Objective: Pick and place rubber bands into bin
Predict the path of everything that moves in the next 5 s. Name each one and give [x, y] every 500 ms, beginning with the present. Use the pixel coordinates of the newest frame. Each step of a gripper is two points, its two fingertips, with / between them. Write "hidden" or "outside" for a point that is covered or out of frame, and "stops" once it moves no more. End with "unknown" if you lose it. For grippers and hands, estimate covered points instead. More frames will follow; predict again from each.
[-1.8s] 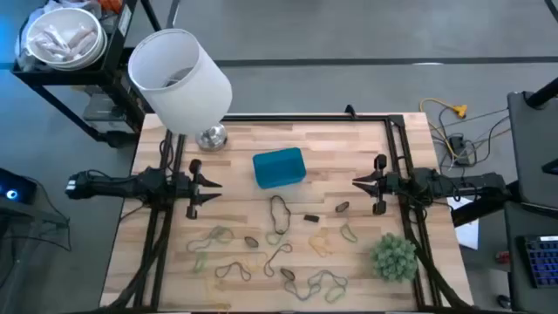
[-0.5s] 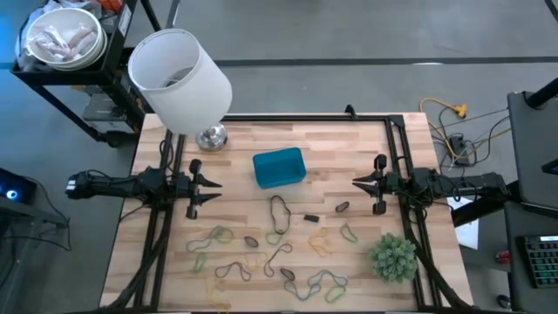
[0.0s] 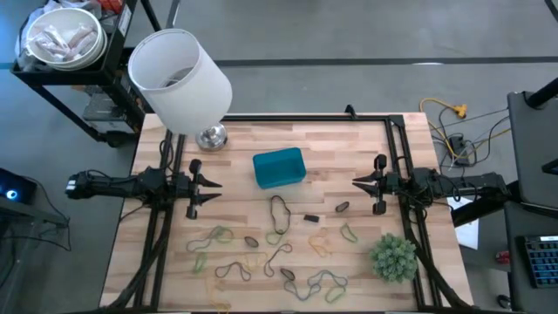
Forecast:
robot's left gripper: [223, 188]/[223, 194] [223, 188]/[223, 194] [223, 188]/[223, 194] [223, 188]/[223, 194] [223, 188]/[223, 194] [223, 188]/[223, 194] [218, 181]/[217, 187] [212, 173]/[211, 180] [209, 173]/[209, 180] [222, 180]/[221, 187] [233, 190]/[232, 197]
robot's right gripper: [352, 183]/[352, 181] [352, 183]/[352, 181] [352, 183]/[352, 181] [352, 183]/[352, 181] [352, 183]/[352, 181] [352, 183]/[352, 181] [354, 180]/[354, 178] [359, 175]/[359, 173] [362, 181]/[362, 179] [342, 190]/[341, 188] [341, 193]/[340, 191]

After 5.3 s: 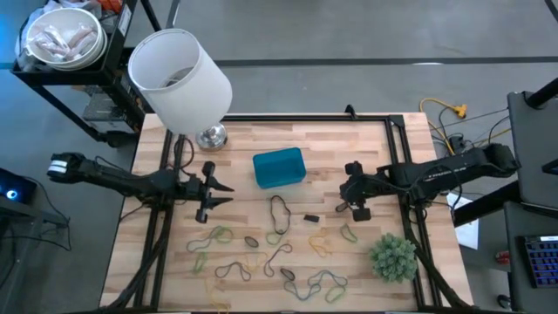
dark oval bundled band: [342, 207] hidden hidden hidden hidden hidden hidden hidden hidden [287, 162] [285, 163]
robot's right gripper: [341, 198]/[340, 195] [342, 206]/[341, 200] [344, 208]/[344, 204] [344, 206]/[343, 203] [344, 207]/[343, 203] [343, 207]/[343, 205] [341, 206]/[341, 206] [322, 194]/[322, 194] [295, 168]/[295, 168] [286, 159]/[286, 159] [286, 160]/[286, 156]

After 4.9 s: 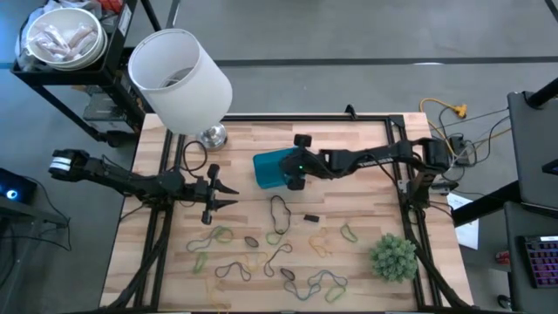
robot's left gripper: [239, 193]/[238, 200] [239, 193]/[238, 200] [239, 201]/[238, 207] [250, 212]/[249, 218] [261, 229]/[260, 235] [257, 234]/[256, 241] [253, 231]/[253, 237] [253, 232]/[252, 238] [253, 232]/[252, 238] [252, 232]/[252, 232] [263, 202]/[263, 202]
robot's right gripper: [285, 160]/[286, 157] [284, 160]/[285, 156] [289, 168]/[289, 164] [318, 203]/[318, 199] [348, 222]/[347, 218] [351, 228]/[351, 225] [348, 225]/[349, 221] [348, 225]/[348, 222] stops

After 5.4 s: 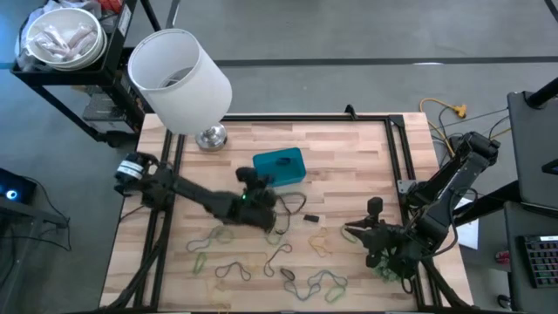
dark oval bundled band: [269, 180] [277, 178] [285, 176] [294, 174] stops
robot's left gripper: [267, 172]/[267, 173] [275, 160]/[276, 161] [276, 161]/[277, 163] [275, 161]/[277, 165] [274, 167]/[275, 171] [256, 204]/[256, 209] [252, 214]/[251, 219] stops
robot's right gripper: [346, 228]/[346, 224] [346, 227]/[346, 224] [346, 227]/[346, 224] [345, 228]/[345, 224] [342, 229]/[342, 226] [321, 227]/[320, 224] [311, 223]/[310, 218] [310, 220]/[309, 212] [310, 220]/[309, 212] [308, 217]/[307, 215] [308, 221]/[308, 221]

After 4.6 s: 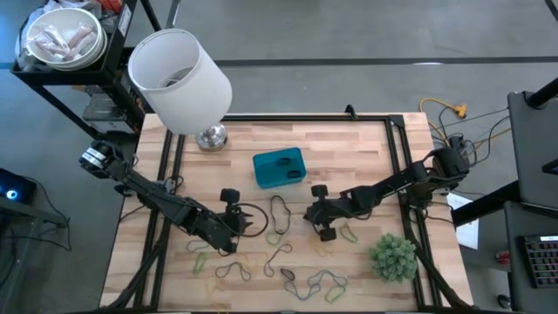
black rectangular band: [310, 217] [306, 215] [296, 204] [288, 172] [286, 160] [283, 161] [279, 165] stops
robot's left gripper: [252, 216]/[252, 221] [252, 216]/[252, 221] [252, 216]/[252, 221] [252, 216]/[252, 221] [252, 216]/[252, 221] [251, 216]/[251, 221] [242, 216]/[242, 220] [234, 224]/[234, 229] [226, 226]/[226, 231] [226, 226]/[226, 230] [231, 229]/[231, 229]
robot's right gripper: [308, 217]/[307, 215] [308, 220]/[308, 219] [295, 205]/[295, 204] [283, 172]/[283, 172] [285, 159]/[285, 159] [284, 163]/[285, 159] [293, 187]/[292, 180] [313, 232]/[310, 226] [319, 248]/[317, 244] stops

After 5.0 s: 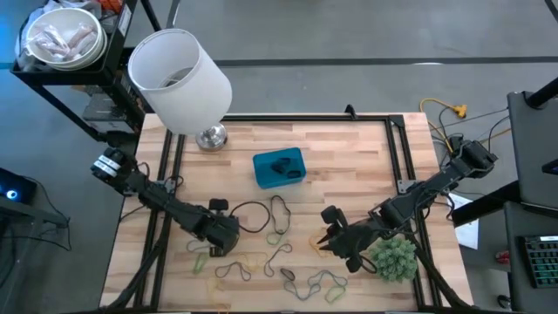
green rubber band: hidden hidden [271, 201] [273, 184] [275, 166] [274, 165] [276, 166] [278, 168] stops
robot's left gripper: [231, 229]/[231, 229] [253, 226]/[253, 226] [265, 200]/[265, 200] [269, 171]/[269, 171] [273, 159]/[273, 159] [274, 159]/[274, 159] [275, 161]/[275, 161] [275, 158]/[276, 159] [270, 156]/[272, 161] [256, 200]/[256, 206] [248, 219]/[248, 225]
robot's right gripper: [319, 248]/[318, 244] [319, 248]/[318, 244] [319, 248]/[318, 244] [319, 248]/[318, 244] [319, 248]/[318, 244] [320, 248]/[318, 244] [320, 247]/[318, 244] [320, 247]/[318, 244] [320, 247]/[319, 243] [309, 250]/[307, 247] [284, 244]/[282, 240]

